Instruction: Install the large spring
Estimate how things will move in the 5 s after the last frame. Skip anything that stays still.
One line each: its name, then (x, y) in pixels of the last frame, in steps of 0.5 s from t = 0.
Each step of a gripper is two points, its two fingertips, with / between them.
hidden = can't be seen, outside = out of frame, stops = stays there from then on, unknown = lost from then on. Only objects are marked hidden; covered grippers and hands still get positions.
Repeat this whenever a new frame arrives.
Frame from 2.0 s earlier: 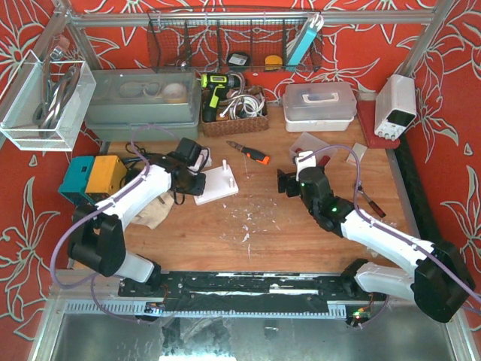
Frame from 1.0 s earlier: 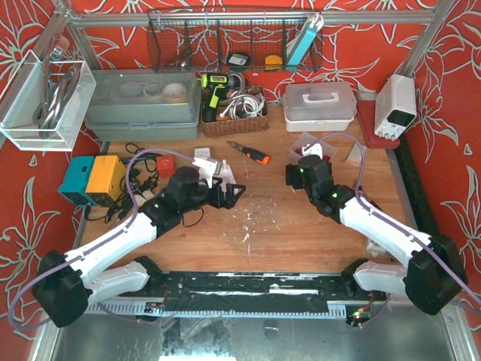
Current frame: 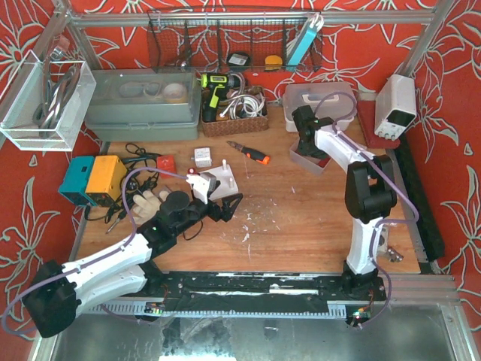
red coil spring: (322, 162) (322, 162) (321, 162) (316, 161) (308, 157) (297, 156) (272, 175) (250, 192) (247, 191) (247, 191) (234, 173)
robot's left gripper: (220, 182)/(241, 195) (220, 182)/(241, 195) (219, 181)/(241, 194) (218, 181)/(240, 193) (217, 181)/(239, 193) (214, 180)/(237, 191) (217, 176)/(238, 182) (243, 179)/(256, 183) (247, 189)/(255, 192) (247, 189)/(254, 191) (231, 171)/(238, 172)
robot's right gripper: (312, 152)/(323, 154) (315, 155)/(327, 157) (315, 159)/(326, 162) (313, 159)/(320, 162) (311, 153)/(319, 155) (298, 150)/(307, 150) (267, 185)/(274, 179) (247, 197)/(252, 188) (246, 196)/(251, 187) (245, 197)/(252, 186) (248, 185)/(271, 165)

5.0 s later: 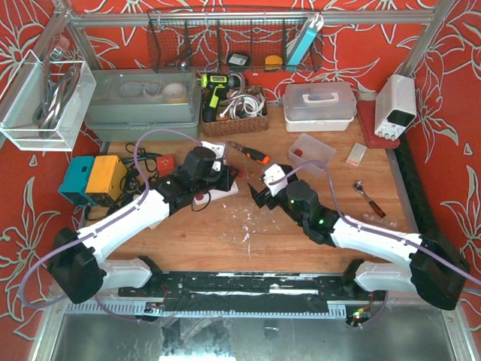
robot's left gripper: (229, 169)/(237, 170) (215, 153)/(223, 154) (221, 154)/(228, 155) (220, 153)/(227, 154) (219, 152)/(227, 152) (218, 152)/(226, 153) (220, 152)/(227, 153) (218, 154)/(226, 155) (219, 155)/(226, 156) (216, 158)/(230, 160) (210, 154)/(237, 157)
robot's right gripper: (249, 183)/(273, 164) (281, 169)/(309, 165) (284, 169)/(312, 166) (284, 169)/(312, 165) (284, 168)/(313, 165) (285, 168)/(313, 165) (285, 168)/(313, 165) (285, 168)/(314, 165) (285, 168)/(314, 165) (286, 167)/(315, 164) (294, 165)/(319, 166)

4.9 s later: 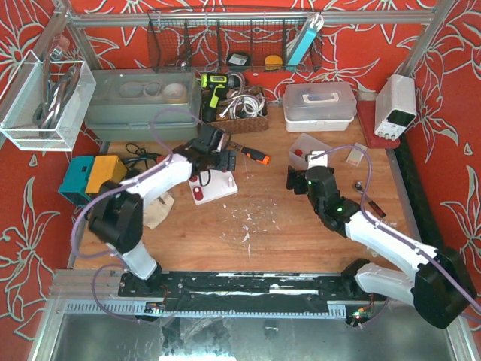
robot's left gripper: (209, 156)/(234, 159) (229, 176)/(253, 187) (227, 177)/(250, 189) (225, 175)/(249, 187) (225, 175)/(249, 187) (225, 175)/(249, 187) (225, 175)/(249, 188) (225, 175)/(249, 188) (225, 175)/(249, 187) (222, 174)/(247, 185) (232, 184)/(246, 203)
robot's right gripper: (290, 167)/(317, 166) (303, 148)/(316, 151) (297, 145)/(309, 148) (295, 151)/(305, 155) (299, 155)/(310, 158) (296, 149)/(314, 149) (292, 158)/(311, 156) (292, 160)/(309, 158) (295, 161)/(308, 158) (296, 149)/(310, 148) (266, 163)/(278, 163)

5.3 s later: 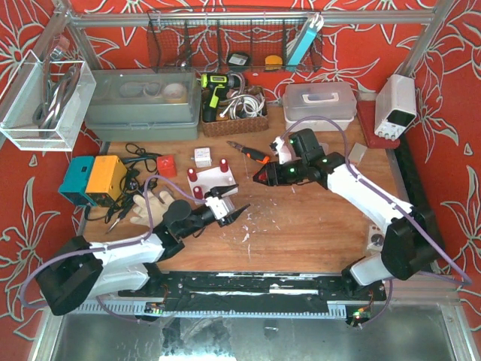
red coil spring: (263, 177) (255, 183) (250, 187) (249, 188) (247, 189) (246, 191) (240, 186) (231, 175) (230, 171) (231, 175) (230, 180)
robot's left gripper: (239, 185)/(249, 205) (239, 179)/(250, 200) (246, 181)/(254, 198) (246, 182)/(252, 195) (247, 183)/(253, 196) (248, 186)/(251, 195) (245, 186)/(248, 195) (227, 165)/(234, 171) (227, 167)/(234, 171) (228, 169)/(235, 173) (229, 172)/(235, 176)
robot's right gripper: (254, 179)/(264, 179) (245, 186)/(254, 185) (241, 191)/(250, 189) (240, 192)/(249, 191) (238, 194)/(247, 193) (238, 195)/(247, 193) (243, 191)/(262, 184) (285, 173)/(314, 167) (293, 176)/(322, 172) stops

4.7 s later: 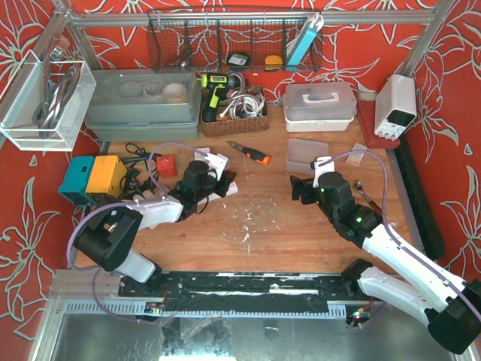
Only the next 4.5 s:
robot's left gripper: (229, 170)/(235, 174) (229, 175)/(236, 178) (225, 166)/(241, 176) (198, 152)/(224, 165) (167, 168)/(197, 174) (155, 182)/(183, 184) (162, 174)/(188, 178) stops
robot's right gripper: (292, 177)/(321, 172) (292, 177)/(321, 172) (291, 178)/(320, 173) (304, 170)/(335, 167) (327, 165)/(359, 163) (332, 174)/(360, 174) stops

